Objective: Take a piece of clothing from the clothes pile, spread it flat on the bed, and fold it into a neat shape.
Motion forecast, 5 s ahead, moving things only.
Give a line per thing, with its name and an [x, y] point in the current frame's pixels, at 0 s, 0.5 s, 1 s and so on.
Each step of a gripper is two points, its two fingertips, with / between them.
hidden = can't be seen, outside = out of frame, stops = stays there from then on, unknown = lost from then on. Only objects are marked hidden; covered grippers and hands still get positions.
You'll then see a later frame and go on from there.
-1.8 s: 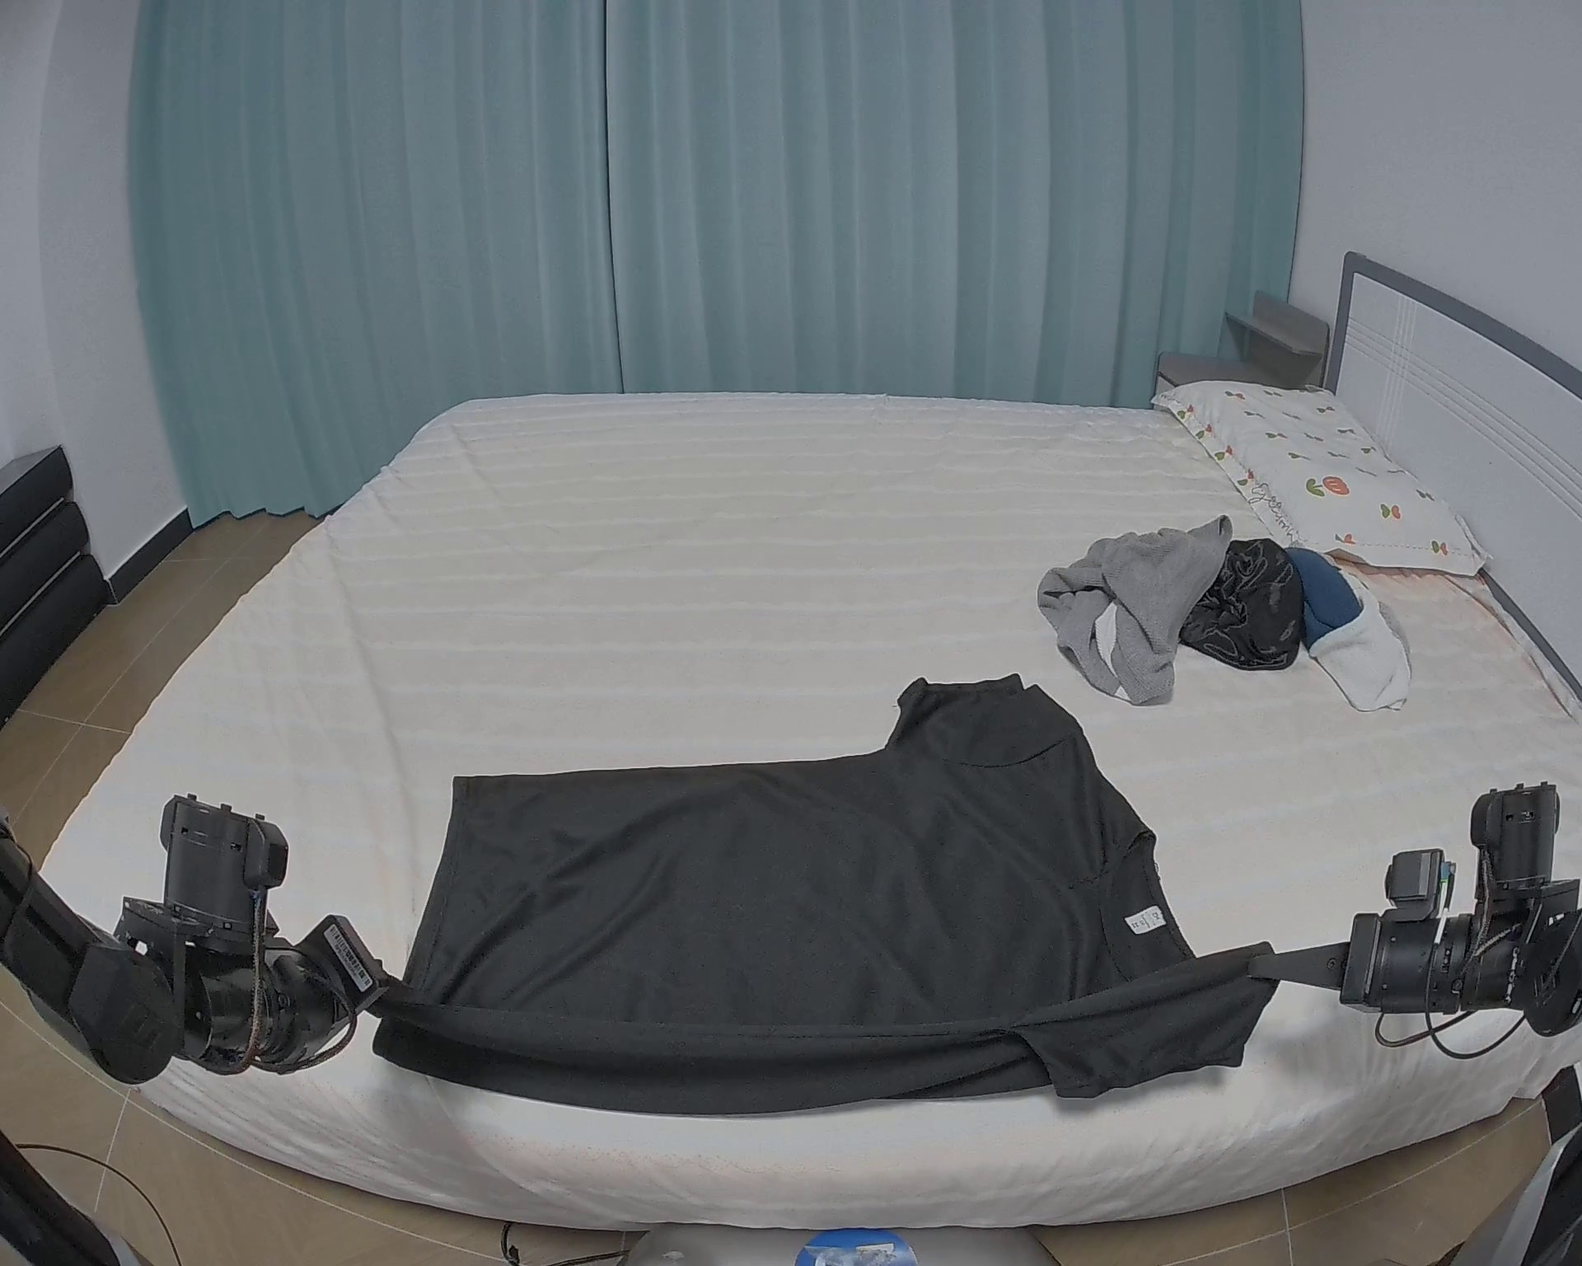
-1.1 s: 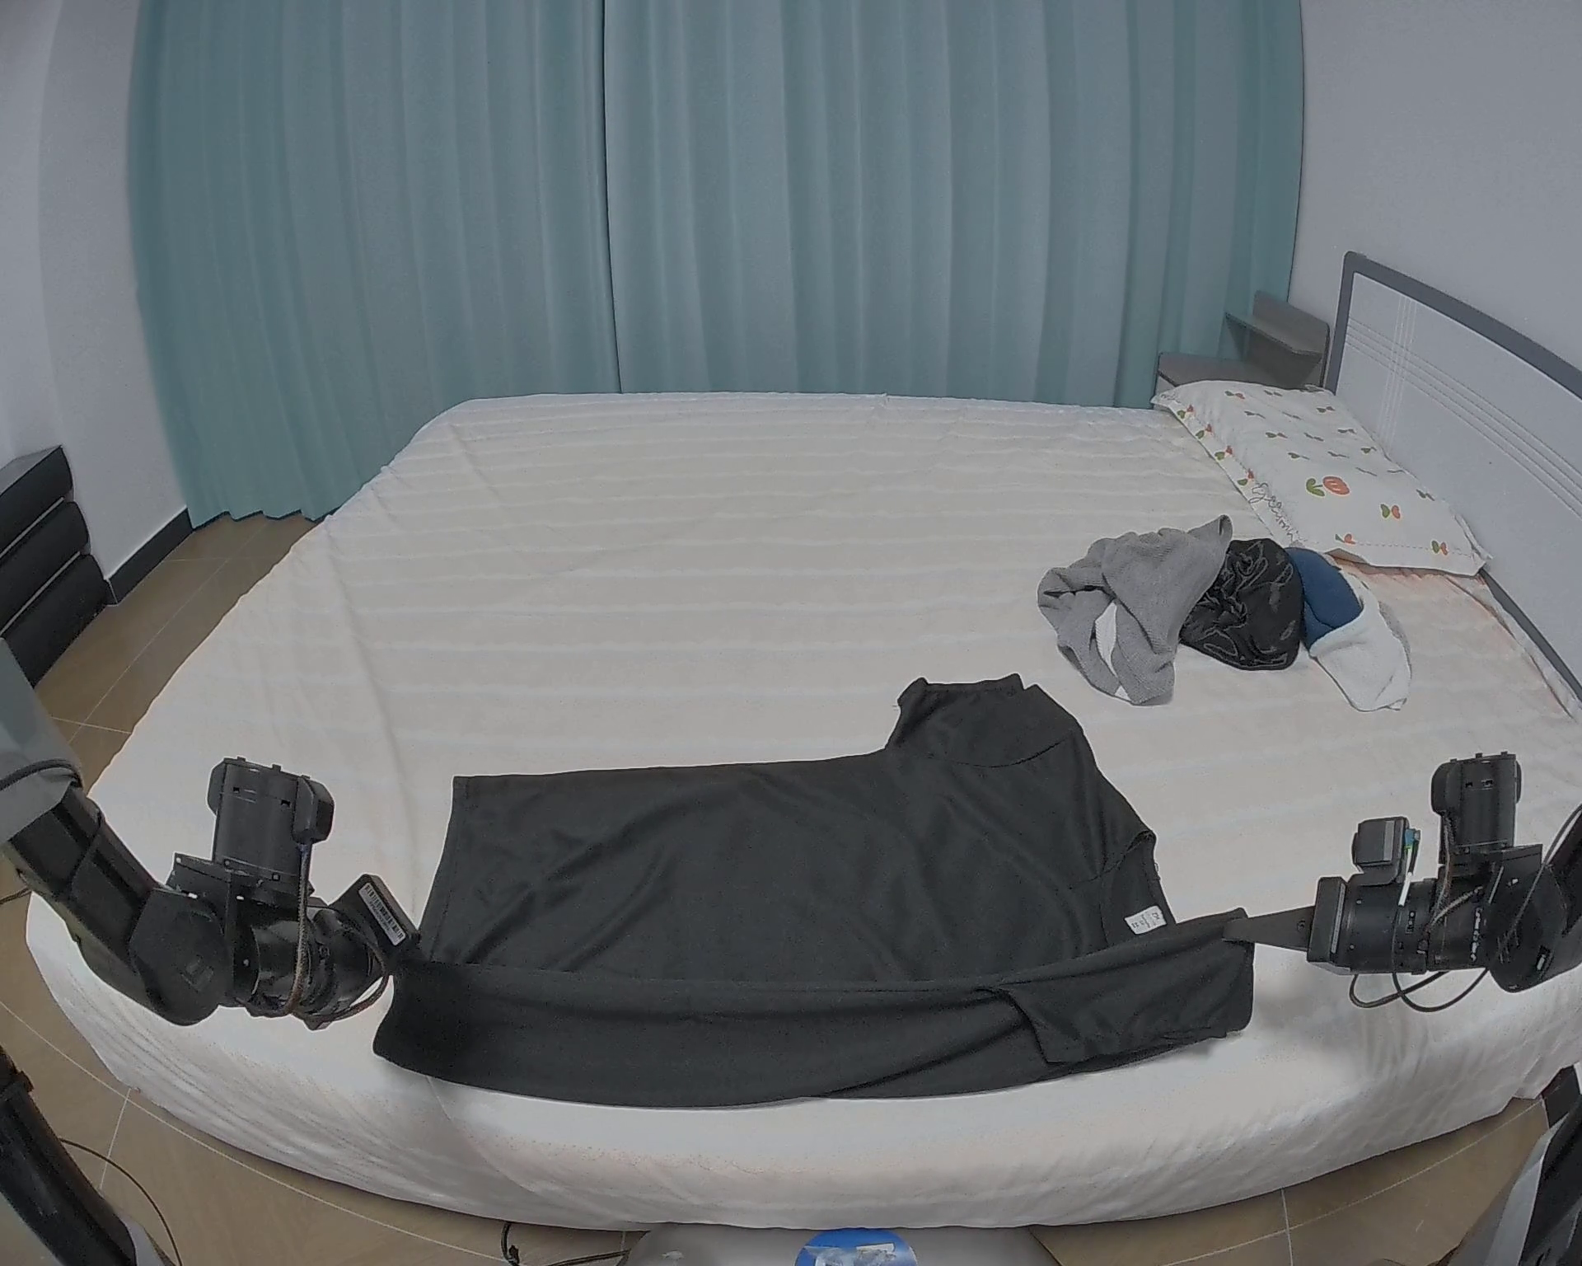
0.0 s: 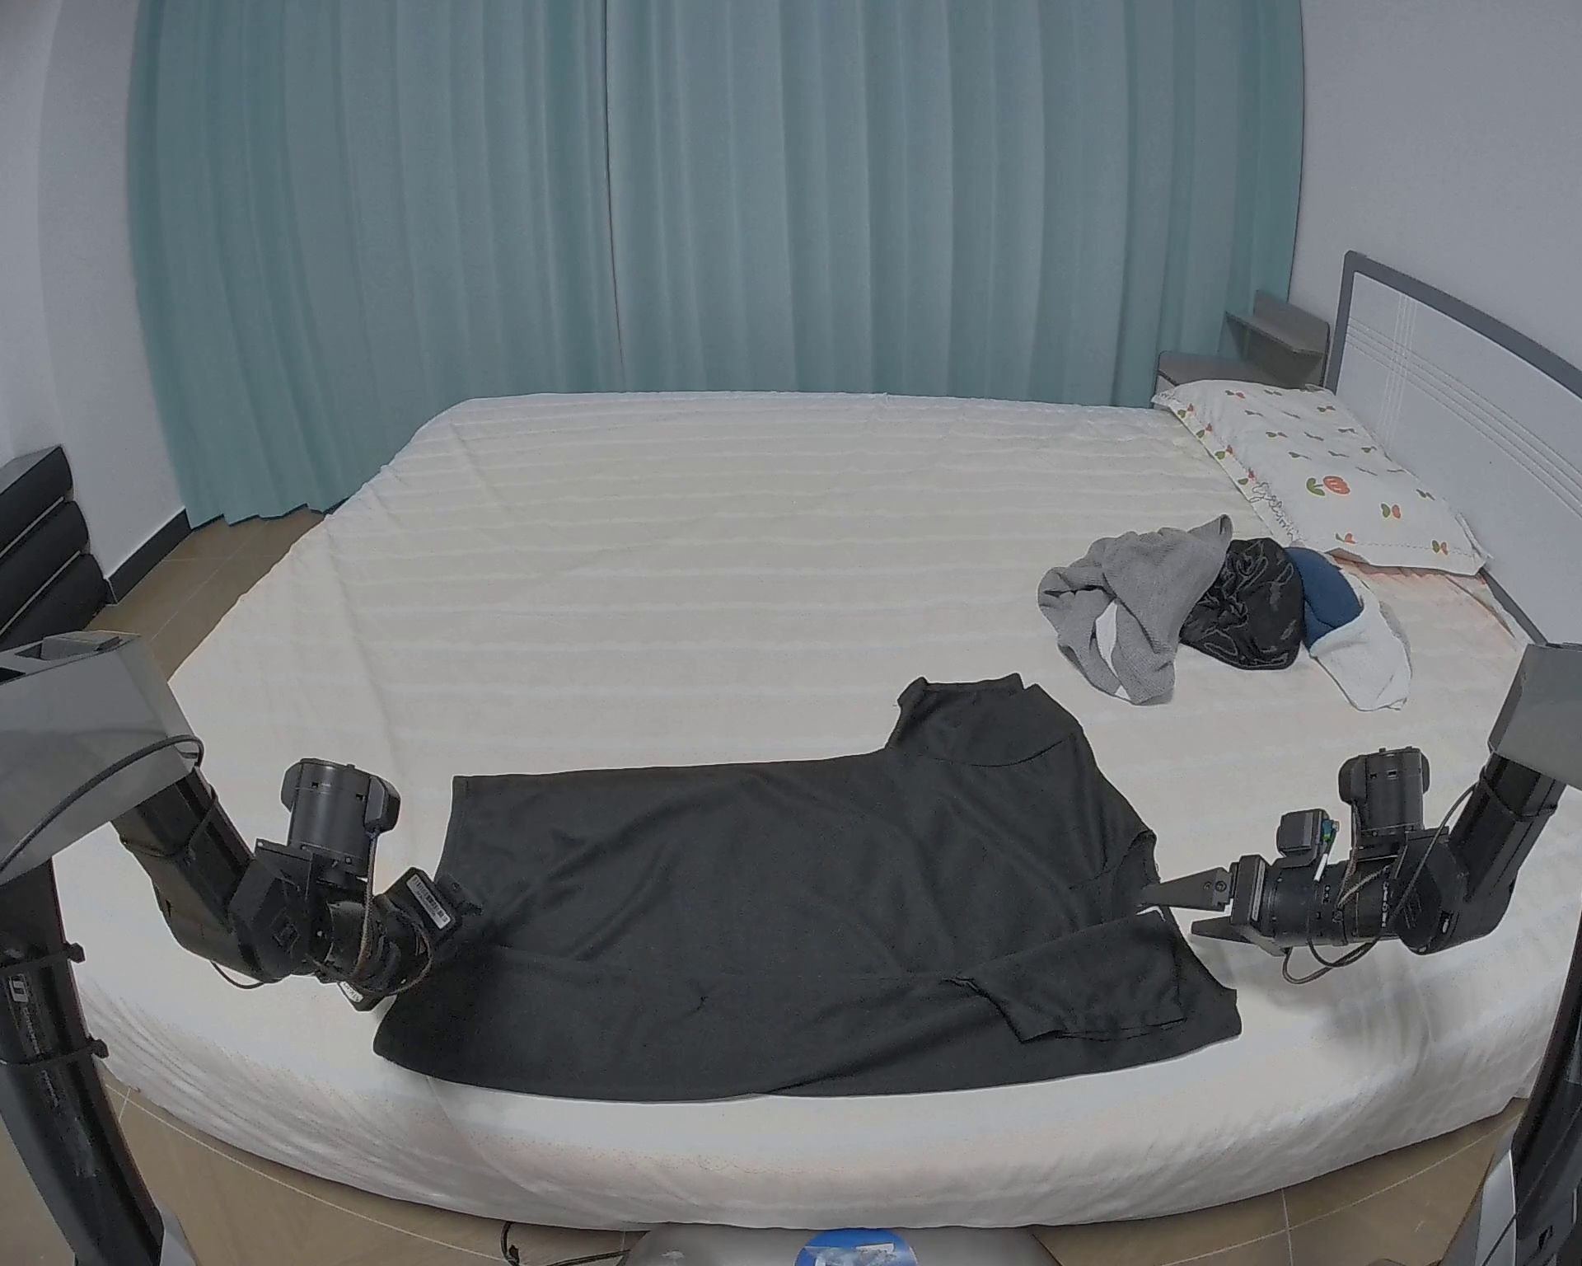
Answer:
black T-shirt: [821, 905] [821, 905] [828, 900] [843, 922] [840, 954] stops
robot's left gripper: [397, 983]/[474, 913] [377, 948]/[443, 863] [379, 942]/[442, 854] [382, 940]/[446, 852] [397, 903]/[459, 813] [419, 851]/[493, 787] [453, 828]/[519, 773] [481, 797]/[491, 786] [473, 795]/[476, 792] [465, 797]/[468, 793] [447, 811]/[484, 767]
robot's right gripper: [1145, 894]/[1195, 924] [1163, 850]/[1206, 899] [1165, 847]/[1208, 895] [1163, 848]/[1207, 896] [1162, 847]/[1206, 895] [1158, 852]/[1203, 900] [1156, 857]/[1200, 904] [1151, 857]/[1196, 903] [1109, 792]/[1170, 834] [1064, 717]/[1129, 758] [1053, 720]/[1116, 760]

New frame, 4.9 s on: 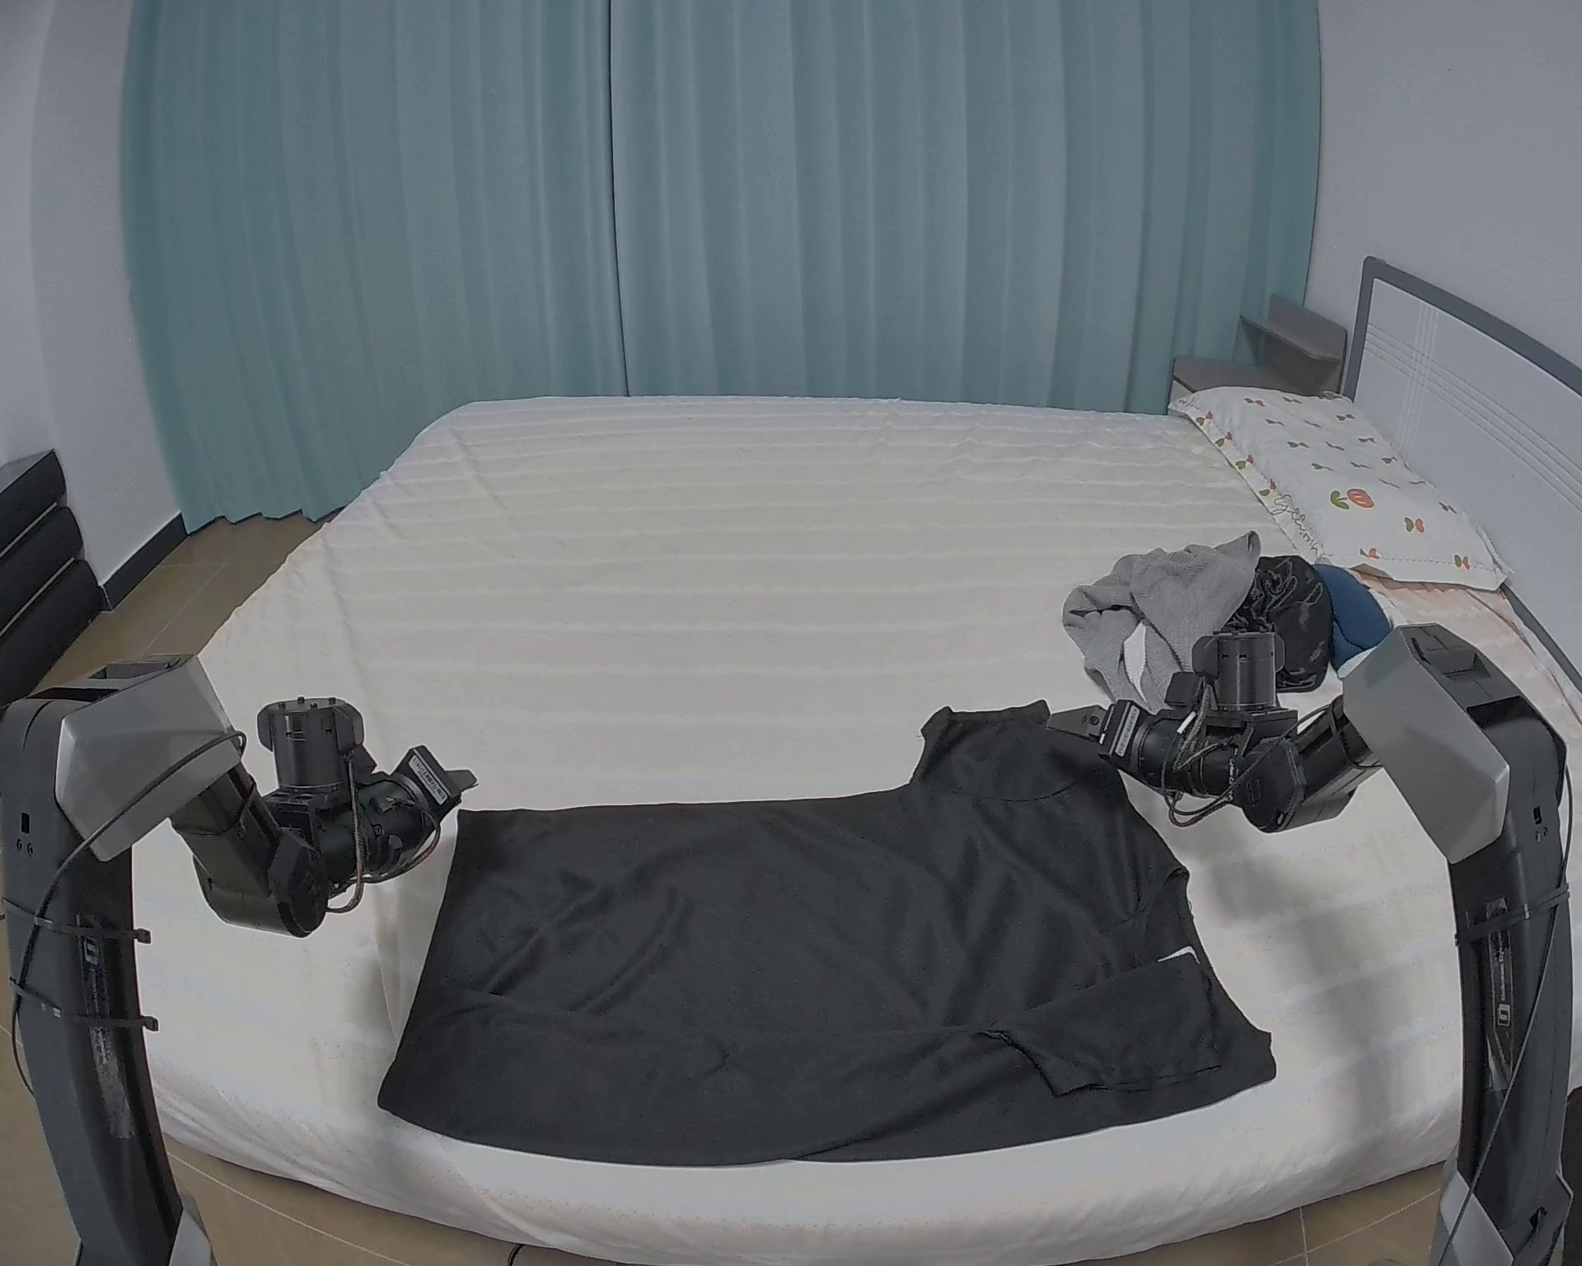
robot's left gripper: [456, 800]/[471, 782] [450, 827]/[505, 763] [477, 809]/[483, 802] [474, 811]/[477, 808] [457, 795]/[461, 791] [444, 774]/[448, 770] [430, 757]/[433, 753] [422, 751]/[425, 747] [420, 757]/[423, 753] [416, 764]/[420, 760] [411, 751]/[415, 747]
robot's right gripper: [1053, 719]/[1116, 759] [1052, 716]/[1115, 755] [1047, 714]/[1110, 752] [1058, 727]/[1096, 749] [1092, 726]/[1095, 728] [1113, 709]/[1117, 711] [1115, 700]/[1119, 703] [1122, 690]/[1125, 693] [1122, 707]/[1125, 710] [1130, 724]/[1133, 727] [1138, 709]/[1141, 711]

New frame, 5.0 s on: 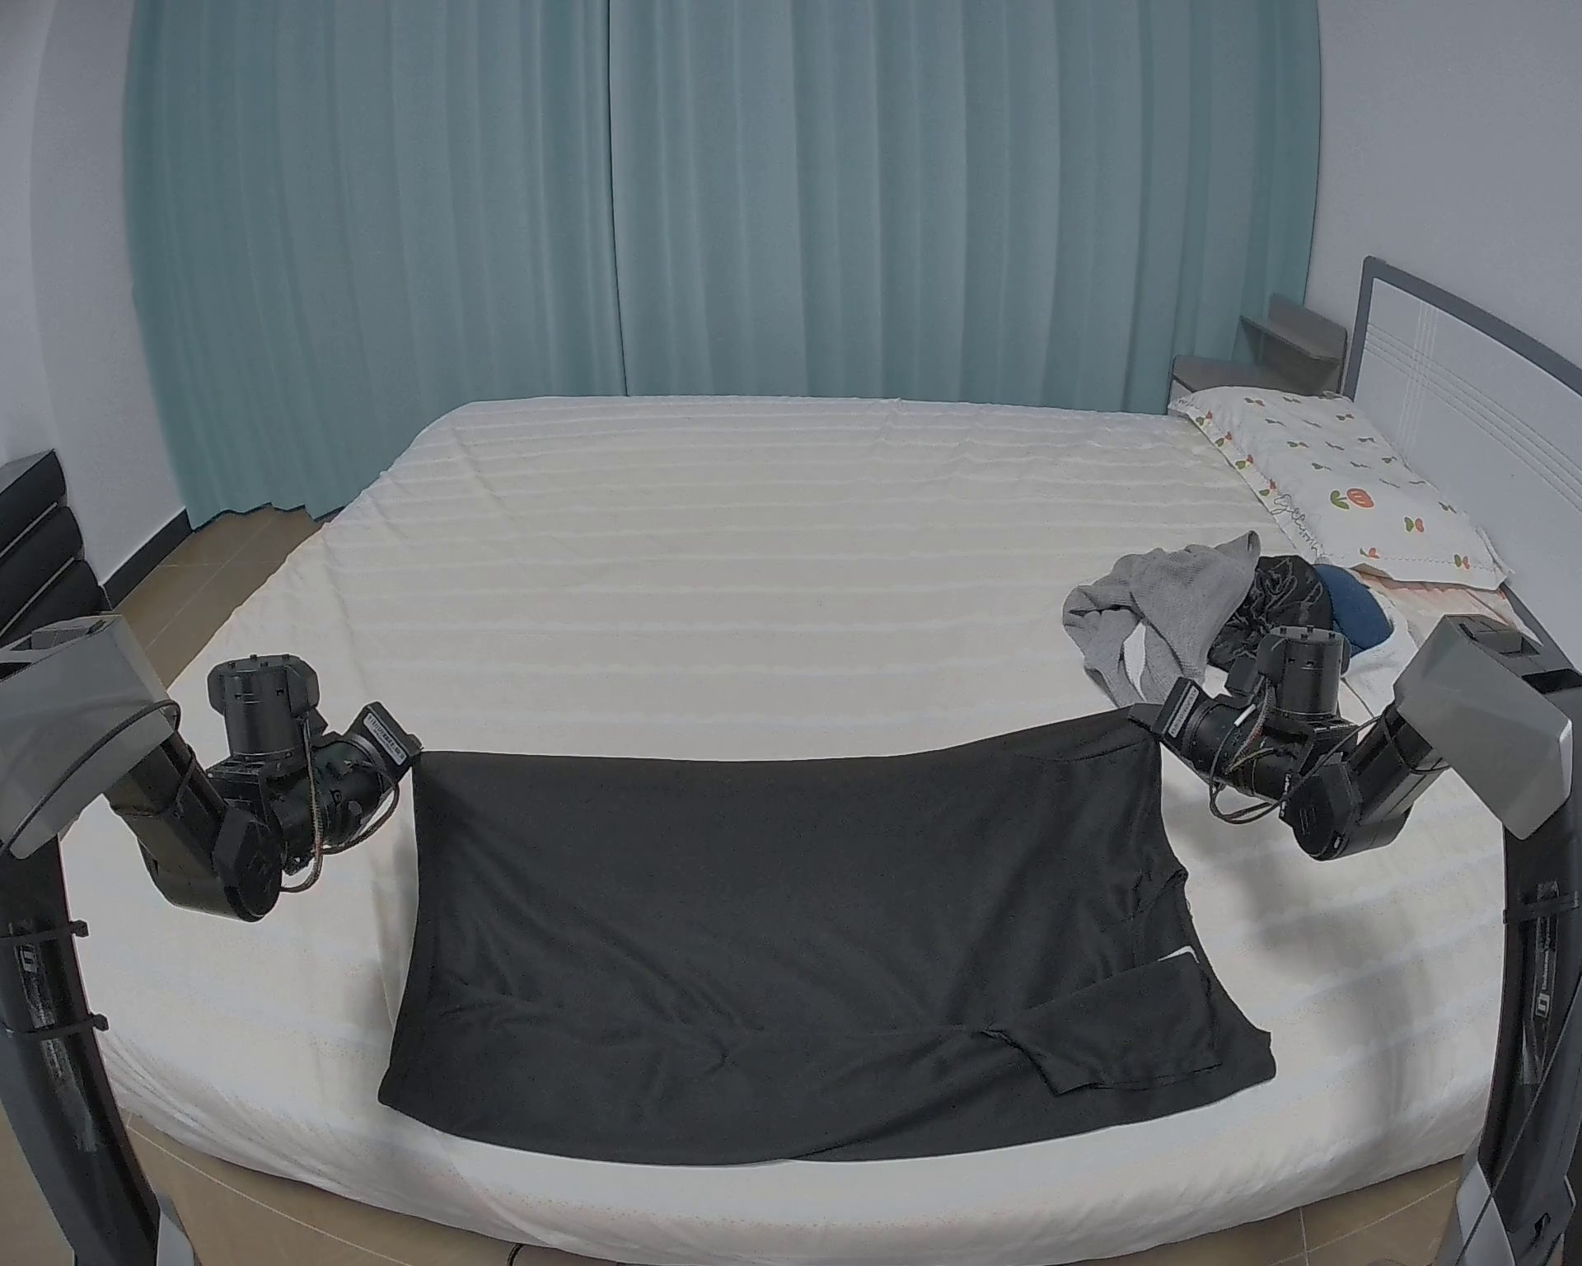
black T-shirt: [823, 937] [823, 949] [826, 967] [830, 988] [834, 1003] stops
robot's left gripper: [411, 751]/[415, 747] [407, 769]/[410, 765] [398, 796]/[401, 792] [401, 846]/[404, 842] [411, 909]/[415, 906] [414, 945]/[418, 942] [410, 961]/[413, 957] [399, 1005]/[439, 971] [384, 959]/[444, 886] [413, 912]/[474, 841] [440, 900]/[450, 890]
robot's right gripper: [1138, 709]/[1141, 711] [1140, 732]/[1142, 735] [1159, 764]/[1162, 767] [1170, 816]/[1173, 818] [1177, 883]/[1180, 885] [1187, 903]/[1190, 904] [1189, 911]/[1192, 912] [1160, 910]/[1206, 928] [1174, 834]/[1219, 872] [1163, 821]/[1204, 871] [1157, 833]/[1199, 882]

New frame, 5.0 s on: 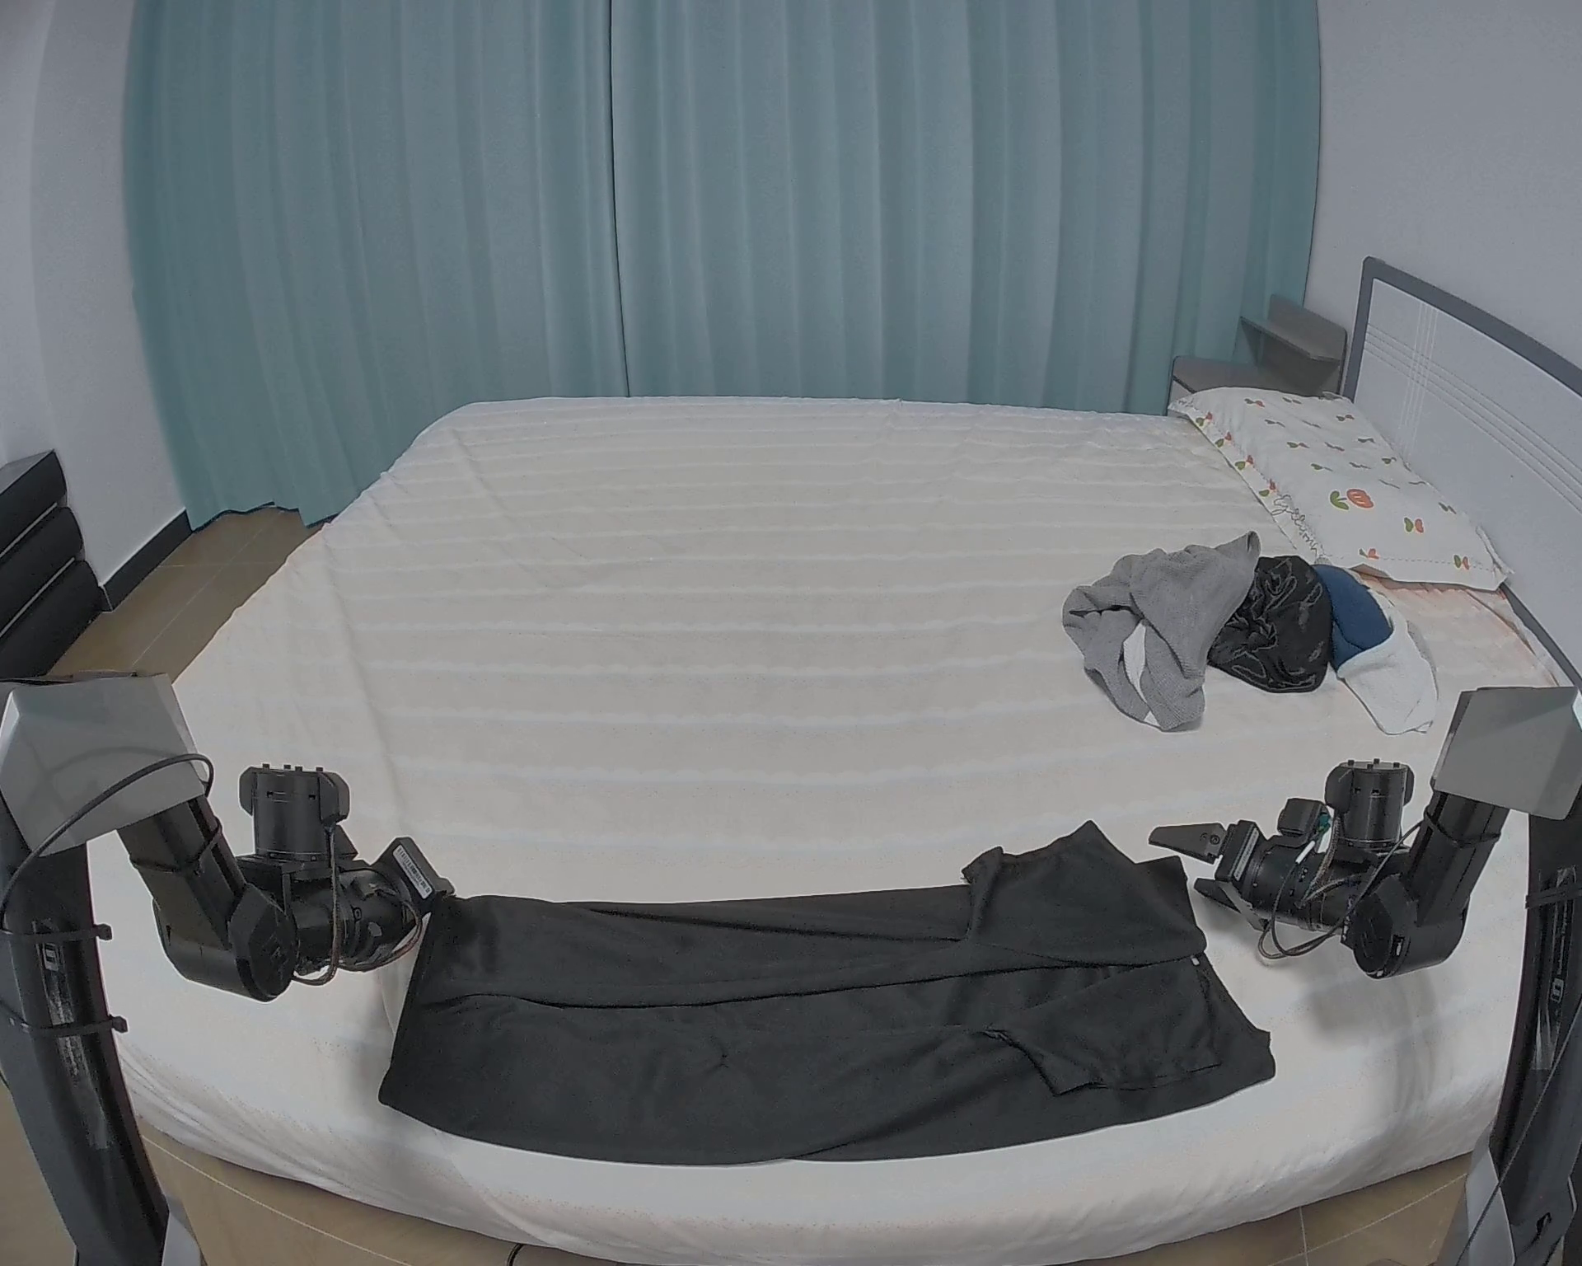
robot's left gripper: [440, 900]/[450, 890] [423, 890]/[426, 887] [424, 895]/[428, 891] [425, 892]/[428, 889] [425, 893]/[428, 889] [423, 897]/[434, 885] [394, 934]/[452, 861] [388, 957]/[447, 882] [387, 955]/[447, 880] [413, 980]/[478, 909] [450, 965]/[461, 954]
robot's right gripper: [1157, 833]/[1199, 882] [1138, 836]/[1184, 883] [1163, 856]/[1166, 861] [1179, 849]/[1182, 853] [1188, 843]/[1191, 847] [1175, 833]/[1200, 863] [1173, 825]/[1215, 881] [1163, 869]/[1209, 919] [1165, 903]/[1190, 928] [1184, 911]/[1187, 913] [1183, 911]/[1186, 914]

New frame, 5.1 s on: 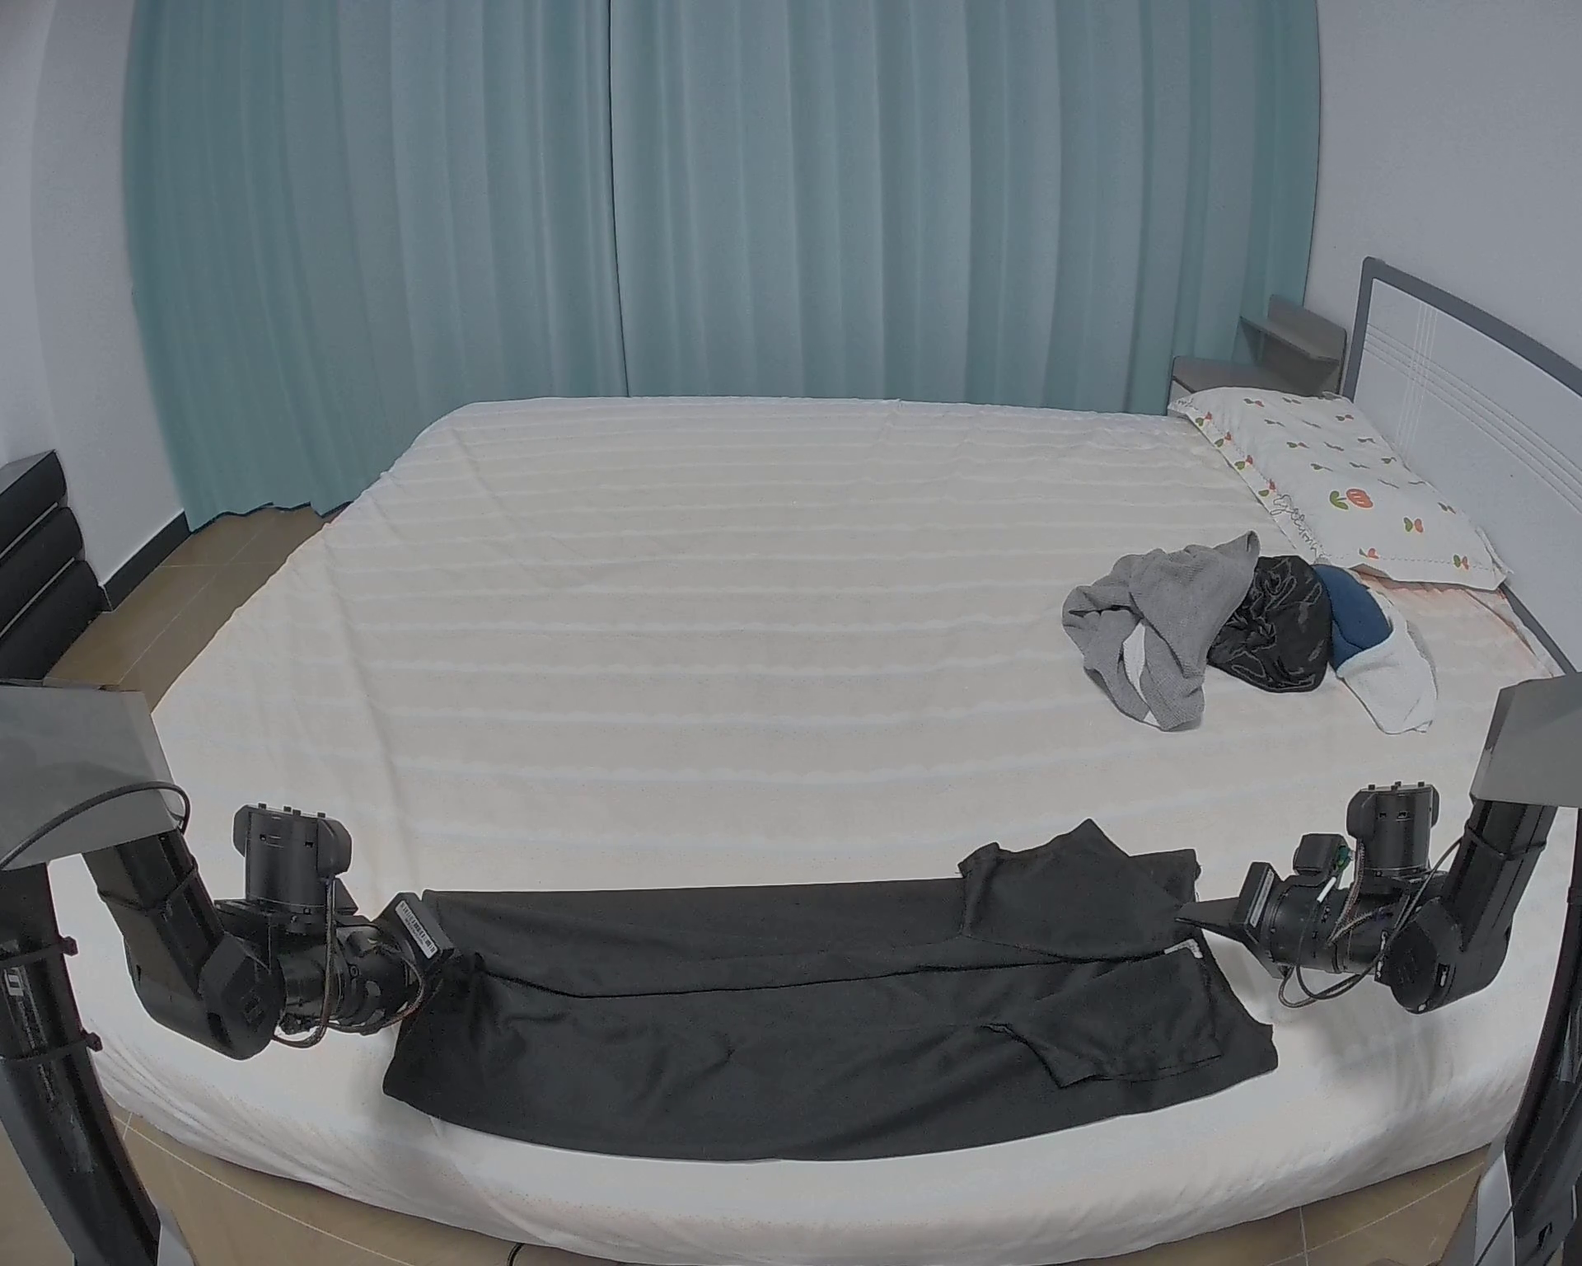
robot's left gripper: [452, 960]/[456, 957] [437, 942]/[441, 938] [427, 970]/[431, 967] [426, 984]/[441, 974] [385, 986]/[457, 922] [376, 954]/[437, 878] [379, 948]/[439, 872] [392, 934]/[452, 859] [418, 924]/[473, 861] [433, 889]/[437, 885] [434, 891]/[437, 887]
robot's right gripper: [1183, 909]/[1186, 911] [1189, 888]/[1191, 890] [1196, 899]/[1199, 902] [1183, 933]/[1193, 939] [1164, 844]/[1216, 886] [1117, 864]/[1166, 900] [1151, 914]/[1154, 916] [1163, 930]/[1166, 932] [1162, 869]/[1218, 906] [1159, 844]/[1209, 885] [1174, 848]/[1177, 852]

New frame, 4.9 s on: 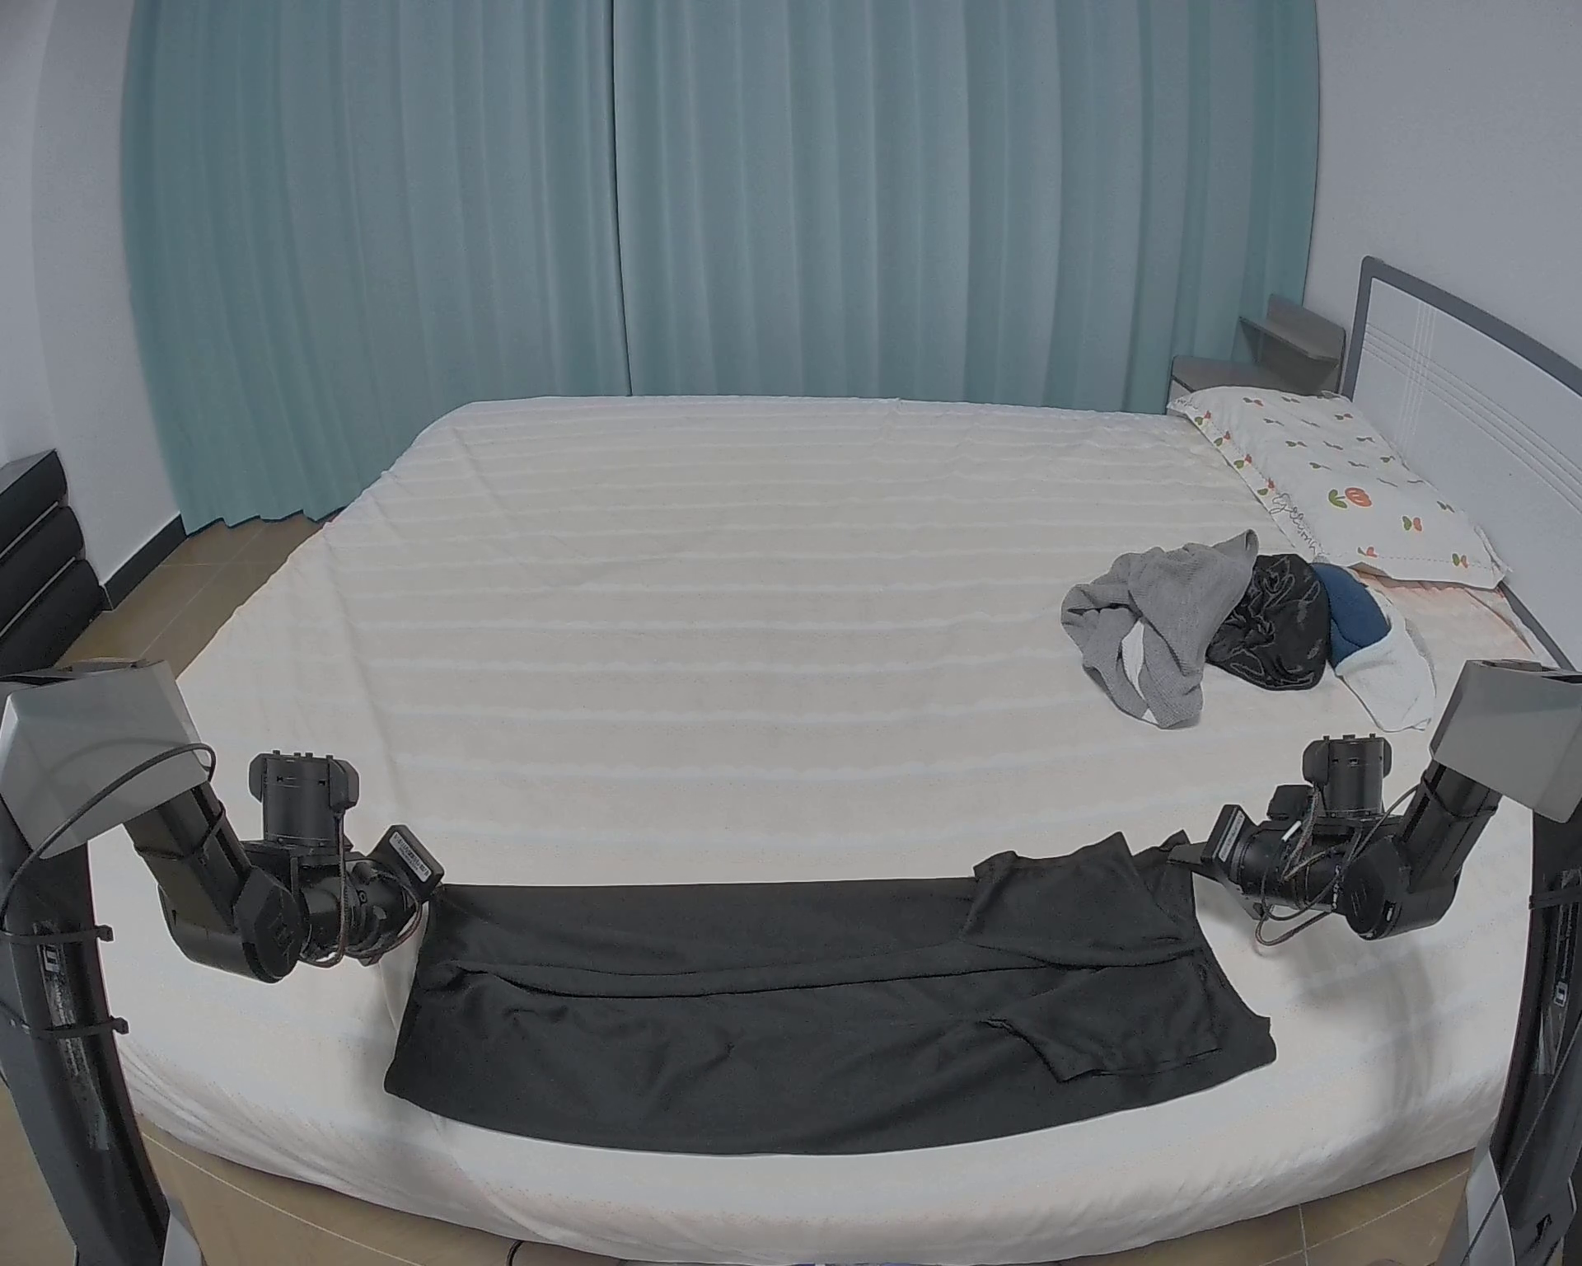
black T-shirt: [835, 1001] [835, 1001] [835, 972] [835, 942] [835, 927] stops
robot's left gripper: [434, 891]/[437, 887] [431, 898]/[441, 885] [402, 942]/[458, 864] [392, 951]/[449, 871] [429, 909]/[487, 833] [425, 933]/[486, 862] [433, 877]/[479, 789] [529, 892]/[589, 814] [490, 918]/[550, 842] [422, 890]/[491, 820] [444, 892]/[525, 841]
robot's right gripper: [1175, 852]/[1178, 855] [1153, 830]/[1196, 877] stops

